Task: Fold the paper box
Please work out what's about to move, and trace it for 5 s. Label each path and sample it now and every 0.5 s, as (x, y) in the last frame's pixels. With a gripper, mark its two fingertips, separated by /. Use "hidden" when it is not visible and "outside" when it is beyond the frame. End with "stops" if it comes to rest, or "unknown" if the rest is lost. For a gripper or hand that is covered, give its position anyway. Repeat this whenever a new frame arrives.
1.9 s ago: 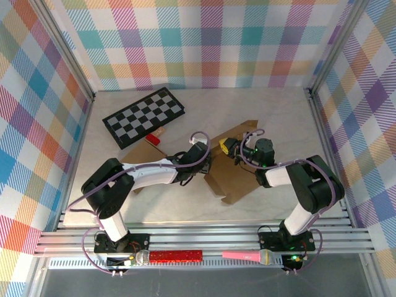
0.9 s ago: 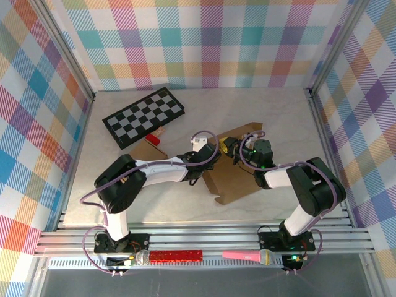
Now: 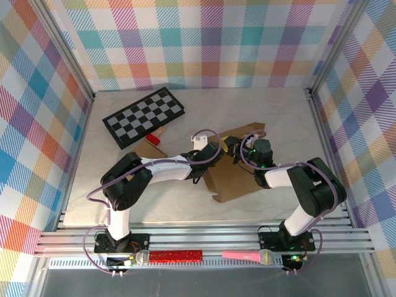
brown cardboard box: (235, 160) (226, 147) (220, 134) (218, 127) stops
robot's left gripper: (202, 154)/(204, 153) (200, 150)/(200, 150) (183, 127)/(184, 127) (186, 127)/(187, 127) (186, 126)/(186, 126) (186, 127)/(187, 127) (187, 127)/(187, 127) (188, 123)/(188, 123) (195, 127)/(195, 126) stops
robot's right gripper: (221, 140)/(221, 140) (227, 121)/(228, 135) (244, 100)/(251, 113) (244, 105)/(251, 115) (243, 108)/(247, 114) (238, 104)/(241, 109) (230, 106)/(234, 110) (256, 76)/(262, 82) (253, 75)/(255, 80) (237, 84)/(239, 88) (242, 84)/(246, 89)

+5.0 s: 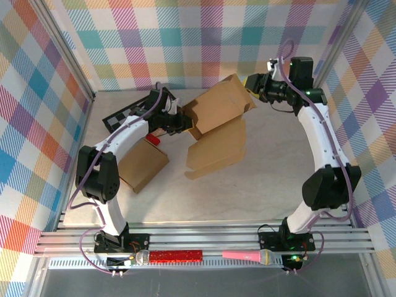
brown cardboard box: (218, 124) (216, 125) (215, 127) (214, 127) (216, 124) (217, 123) (215, 126) (213, 128) (212, 130) (212, 131) (216, 132)
robot's left gripper: (193, 127)/(193, 127) (185, 123)/(185, 123) (185, 123)/(185, 123) (184, 124)/(184, 124) (185, 123)/(185, 123) (192, 127)/(192, 126) (192, 126)/(193, 126) (191, 126)/(191, 126) (186, 126)/(186, 125) stops
robot's right gripper: (243, 84)/(247, 89) (226, 76)/(230, 80) (219, 72)/(224, 75) (215, 83)/(220, 87) (252, 63)/(258, 69) (242, 80)/(244, 85) (229, 90)/(232, 94) (224, 95)/(232, 96) (224, 98)/(234, 97) (222, 105)/(231, 104) (226, 103)/(234, 102)

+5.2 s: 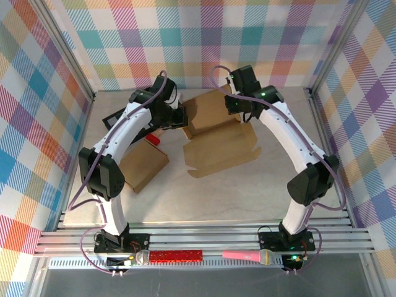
brown cardboard box: (218, 132) (222, 133) (223, 133) (224, 134) (223, 143) (222, 155) (221, 164) stops
robot's left gripper: (187, 126)/(187, 126) (190, 126)/(190, 126) (190, 126)/(191, 126) (191, 127)/(191, 127) (192, 126)/(192, 126) (194, 136)/(195, 135) (197, 150)/(200, 150) (198, 148)/(198, 148) (194, 149)/(199, 149) (192, 147)/(197, 146) (197, 147)/(197, 147)
robot's right gripper: (232, 103)/(234, 102) (238, 103)/(239, 103) (239, 104)/(242, 103) (239, 104)/(242, 103) (241, 104)/(242, 104) (244, 119)/(244, 119) (245, 139)/(246, 139) stops

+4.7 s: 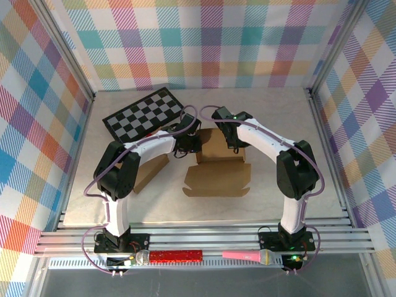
brown cardboard box: (219, 163) (219, 163) (220, 161) (226, 149) (233, 147) (228, 154) (225, 156) (228, 156) stops
robot's left gripper: (195, 147)/(197, 147) (195, 147)/(198, 147) (191, 139)/(197, 138) (168, 139)/(175, 136) (173, 164)/(178, 161) (194, 159)/(198, 156) (201, 152)/(205, 149) (204, 148)/(208, 146) (204, 147)/(208, 145) (205, 146)/(209, 144) (201, 146)/(207, 144)
robot's right gripper: (244, 141)/(245, 141) (244, 142)/(245, 142) (245, 143)/(246, 143) (259, 149)/(260, 150) (255, 169)/(255, 170) (239, 178)/(240, 179) (233, 173)/(237, 184) (231, 145)/(240, 157) (208, 129)/(218, 132) (205, 135)/(211, 136) (216, 129)/(216, 129)

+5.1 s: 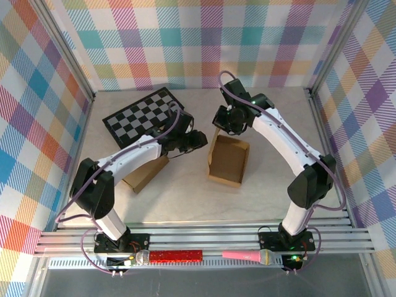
brown cardboard box: (228, 157) (231, 155) (233, 156) (236, 158) (235, 159) (233, 159) (216, 165) (208, 168) (207, 168) (208, 166) (210, 158)
robot's left gripper: (200, 145)/(205, 143) (188, 150)/(195, 148) (200, 154)/(207, 157) (204, 150)/(212, 154) (210, 149)/(210, 149) (208, 150)/(208, 150) (189, 147)/(189, 147) (184, 145)/(184, 145) stops
robot's right gripper: (219, 126)/(219, 126) (235, 119)/(235, 119) (241, 125)/(241, 125) (241, 125)/(241, 125) (241, 125)/(241, 125) (230, 113)/(241, 123) (240, 112)/(254, 114) (241, 142)/(251, 142) (239, 153)/(247, 151) (236, 151)/(239, 150) (237, 149)/(238, 149)

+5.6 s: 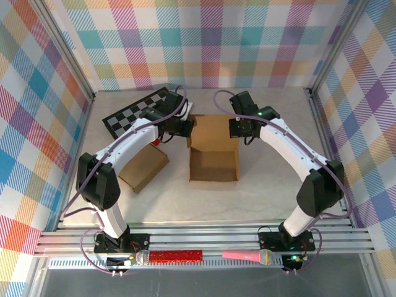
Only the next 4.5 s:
brown cardboard box: (213, 148) (213, 144) (213, 139) (213, 139) (215, 143) (217, 147) (219, 150) (220, 152) (215, 165) (210, 172)
robot's left gripper: (189, 130)/(189, 130) (192, 117)/(193, 117) (195, 120)/(195, 120) (194, 129)/(194, 129) (198, 132)/(198, 132) (197, 136)/(197, 136) (198, 137)/(198, 137) (199, 139)/(199, 139) (197, 145)/(198, 145) (189, 167)/(193, 166)
robot's right gripper: (238, 130)/(238, 130) (235, 118)/(236, 118) (237, 125)/(237, 125) (231, 134)/(236, 135) (225, 140)/(239, 147) (233, 129)/(245, 141) (250, 130)/(257, 143) (243, 129)/(249, 142) (233, 154)/(239, 163) (225, 171)/(232, 179)

